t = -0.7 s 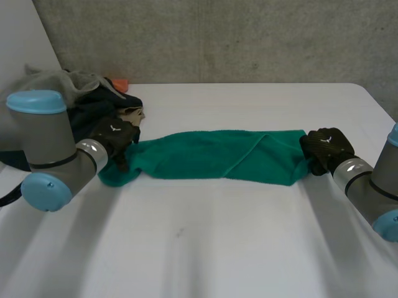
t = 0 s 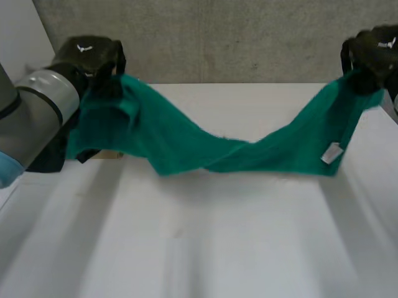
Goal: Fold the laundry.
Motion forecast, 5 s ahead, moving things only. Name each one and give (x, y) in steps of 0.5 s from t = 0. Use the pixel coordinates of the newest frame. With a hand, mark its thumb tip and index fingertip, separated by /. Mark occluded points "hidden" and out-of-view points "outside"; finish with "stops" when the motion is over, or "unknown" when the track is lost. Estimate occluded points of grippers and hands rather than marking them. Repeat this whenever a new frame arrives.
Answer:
green towel: (223, 133) (221, 149) (220, 161) (220, 161) (220, 161) (208, 161) (207, 153) (214, 151) (205, 178) (200, 199) (204, 172)
left robot hand: (113, 93)/(119, 79) (101, 105)/(115, 82) (92, 125)/(113, 91) (97, 176)/(118, 129) (97, 186)/(118, 137) (98, 186)/(120, 137) (110, 191)/(129, 144) (116, 175)/(129, 141) (99, 145)/(108, 133) (93, 165)/(98, 154) (100, 158)/(107, 145)
right robot hand: (358, 89)/(348, 74) (333, 117)/(322, 82) (314, 148)/(300, 100) (315, 188)/(301, 154) (313, 190)/(302, 159) (302, 165)/(293, 145) (271, 98)/(269, 87) (263, 44)/(267, 32) (301, 98)/(298, 84) (294, 156)/(287, 145) (308, 146)/(302, 136)

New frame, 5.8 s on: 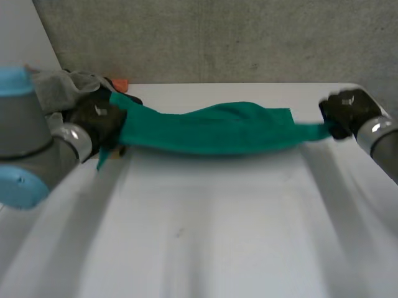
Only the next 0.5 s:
green towel: (210, 129) (224, 176)
left robot hand: (112, 147)/(121, 130) (113, 189)/(132, 170)
right robot hand: (331, 131)/(325, 120) (358, 185)/(340, 172)

